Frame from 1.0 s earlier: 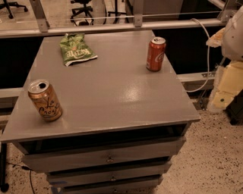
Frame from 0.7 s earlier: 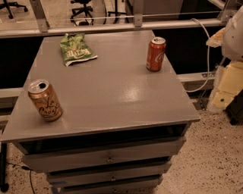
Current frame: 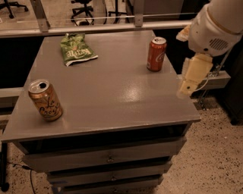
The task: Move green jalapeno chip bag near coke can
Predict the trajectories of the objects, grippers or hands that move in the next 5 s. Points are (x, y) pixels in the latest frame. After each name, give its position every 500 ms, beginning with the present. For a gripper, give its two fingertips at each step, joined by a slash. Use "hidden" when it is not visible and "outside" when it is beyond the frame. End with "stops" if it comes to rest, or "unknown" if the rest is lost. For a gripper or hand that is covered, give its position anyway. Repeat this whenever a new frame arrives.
green jalapeno chip bag: (76, 50) (76, 50) (76, 50) (76, 50) (76, 50) (76, 50) (76, 49) (75, 48) (76, 47) (81, 44) (91, 48)
robot gripper with yellow fingers: (182, 96)/(177, 38) (151, 87)/(147, 34) (135, 80)/(131, 30) (114, 73)/(113, 31) (93, 67)/(95, 31) (77, 63)/(82, 34) (72, 61)/(77, 41) (68, 59)/(72, 47) (67, 57)/(71, 50) (74, 52)/(77, 46) (84, 56)/(87, 49)

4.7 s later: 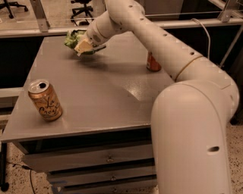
green jalapeno chip bag: (82, 43) (95, 50) (107, 57) (130, 65) (147, 70) (154, 75) (156, 76) (157, 77) (158, 80) stops
robot gripper with yellow fingers: (76, 50)/(79, 44) (89, 59)/(91, 51) (101, 67)/(104, 58) (125, 75)/(127, 63) (143, 81)/(145, 68) (152, 85)/(152, 71) (157, 86)/(155, 72) (161, 88)/(154, 68) (168, 96)/(151, 59) (176, 99)/(153, 56) (183, 104)/(158, 57)

